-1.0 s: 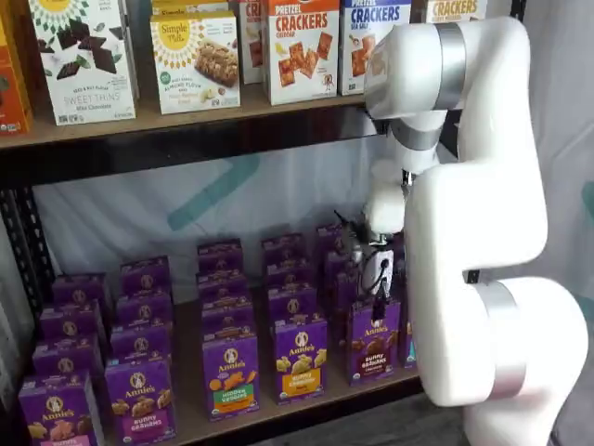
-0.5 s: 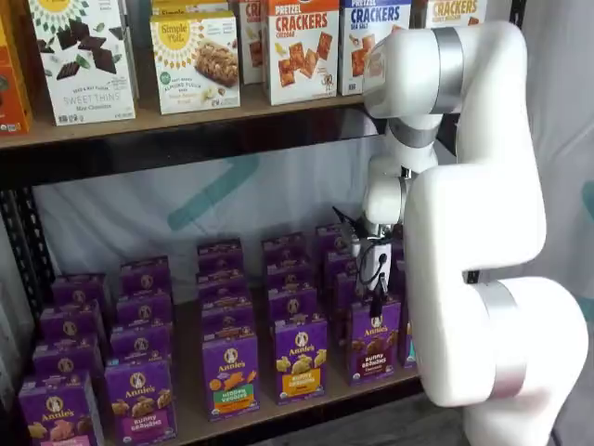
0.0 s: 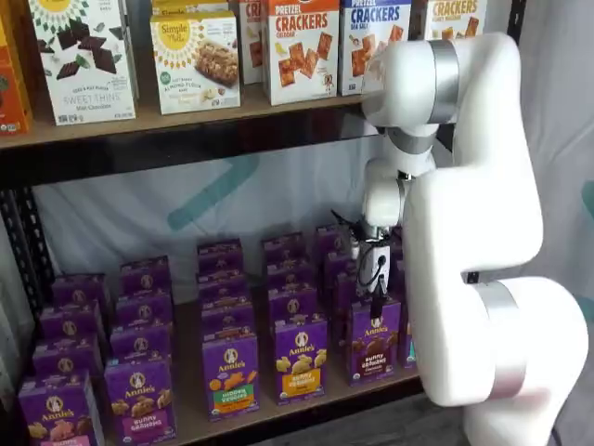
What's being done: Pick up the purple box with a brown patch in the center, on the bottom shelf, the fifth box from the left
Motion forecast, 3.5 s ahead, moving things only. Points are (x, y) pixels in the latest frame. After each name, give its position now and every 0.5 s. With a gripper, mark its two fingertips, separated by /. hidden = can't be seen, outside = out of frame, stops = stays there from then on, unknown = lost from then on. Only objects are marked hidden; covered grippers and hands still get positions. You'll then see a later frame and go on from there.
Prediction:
robot gripper: (375, 319)/(368, 300) (375, 326)/(368, 307) (374, 331)/(368, 313) (374, 334)/(368, 316) (373, 332)/(368, 321) stops

